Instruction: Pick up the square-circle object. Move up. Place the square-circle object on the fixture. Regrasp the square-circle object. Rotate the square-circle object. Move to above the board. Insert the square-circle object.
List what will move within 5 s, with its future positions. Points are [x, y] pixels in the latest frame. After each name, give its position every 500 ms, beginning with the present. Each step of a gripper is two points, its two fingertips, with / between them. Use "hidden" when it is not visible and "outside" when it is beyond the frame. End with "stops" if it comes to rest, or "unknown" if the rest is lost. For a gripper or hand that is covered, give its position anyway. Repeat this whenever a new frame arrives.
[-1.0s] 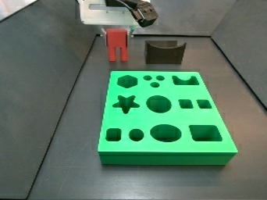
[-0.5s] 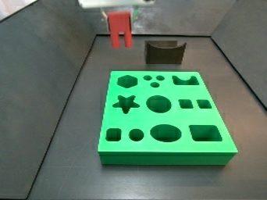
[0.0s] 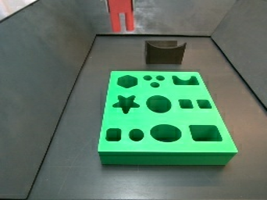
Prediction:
red square-circle peg: [121, 11] [122, 0] hidden hidden hidden hidden [137, 0] [147, 22] [136, 56] [132, 88] [127, 105]
gripper: [129, 10]/[116, 11] outside outside outside outside outside outside [159, 29]/[137, 28] [150, 60]/[126, 60] [145, 95]/[122, 95] [141, 111]/[117, 111]

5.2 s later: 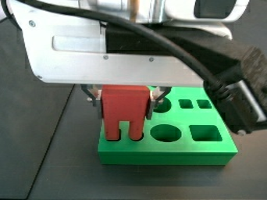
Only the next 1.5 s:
red square-circle peg: [125, 111] [127, 114] [130, 122] [128, 125]
gripper: [138, 115]/[114, 115] [139, 116]/[116, 117] [143, 125]/[121, 124] [140, 128]/[119, 127]

